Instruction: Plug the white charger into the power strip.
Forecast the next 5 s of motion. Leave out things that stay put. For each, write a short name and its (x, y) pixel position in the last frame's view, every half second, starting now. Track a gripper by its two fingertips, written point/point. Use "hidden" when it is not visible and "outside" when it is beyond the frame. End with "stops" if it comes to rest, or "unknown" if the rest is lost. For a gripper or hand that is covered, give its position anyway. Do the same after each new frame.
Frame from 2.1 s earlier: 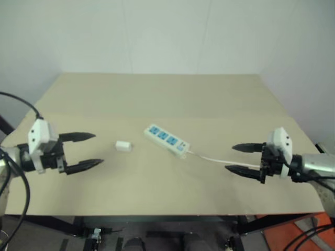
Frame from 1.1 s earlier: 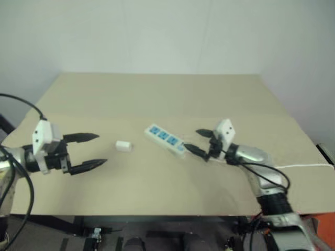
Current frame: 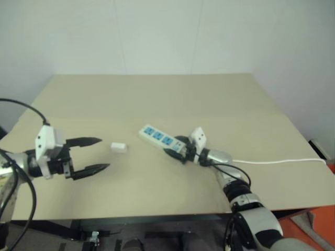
white power strip: (162, 140) (162, 142) (160, 141) (164, 153) (157, 169) stops
white charger: (119, 147) (119, 148) (118, 148) (119, 147) (119, 147) (118, 147) (118, 147) (119, 147) (120, 147) (130, 140) (157, 118)
left gripper: (103, 140)/(110, 164) (103, 141)/(111, 165) (103, 140)/(111, 164) (115, 129)/(119, 153) (125, 123)/(123, 145) (119, 138)/(112, 157) (126, 135)/(120, 152) (127, 139)/(123, 155) (128, 144)/(124, 157) (136, 137)/(136, 145) (163, 110)/(165, 118)
right gripper: (173, 137)/(163, 149) (175, 139)/(164, 151) (174, 140)/(164, 152) (183, 145)/(175, 165) (174, 160)/(170, 180) (173, 159)/(169, 179) (173, 159)/(169, 179) (174, 161)/(170, 180) stops

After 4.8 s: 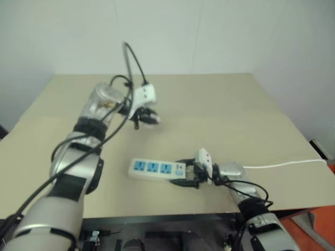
white power strip: (157, 169) (156, 172) (152, 174) stops
white charger: (152, 120) (164, 115) (162, 124) (161, 141) (162, 157) (162, 167) (161, 168) (160, 170) stops
left gripper: (158, 115)/(160, 123) (170, 104)/(172, 110) (168, 113)/(170, 121) (168, 130)/(170, 140) (168, 148)/(170, 157) (168, 159)/(169, 168) (167, 161)/(168, 170) (166, 163)/(167, 172) (166, 164)/(166, 172) (166, 165)/(166, 173) (164, 165)/(165, 176)
right gripper: (174, 162)/(169, 181) (173, 163)/(169, 182) (169, 164)/(165, 183) stops

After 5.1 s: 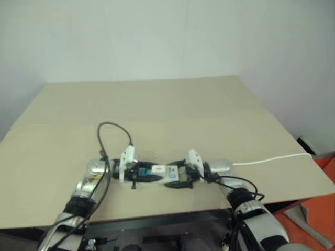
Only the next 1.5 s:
white power strip: (150, 175) (150, 175) (153, 176) (160, 175)
white charger: (159, 172) (159, 172) (162, 173) (169, 174)
left gripper: (162, 165)/(164, 178) (157, 154)/(157, 176) (136, 129)/(135, 153) (129, 133)/(132, 156)
right gripper: (167, 164)/(163, 185) (167, 164)/(164, 185) (174, 164)/(172, 186) (200, 162)/(199, 184)

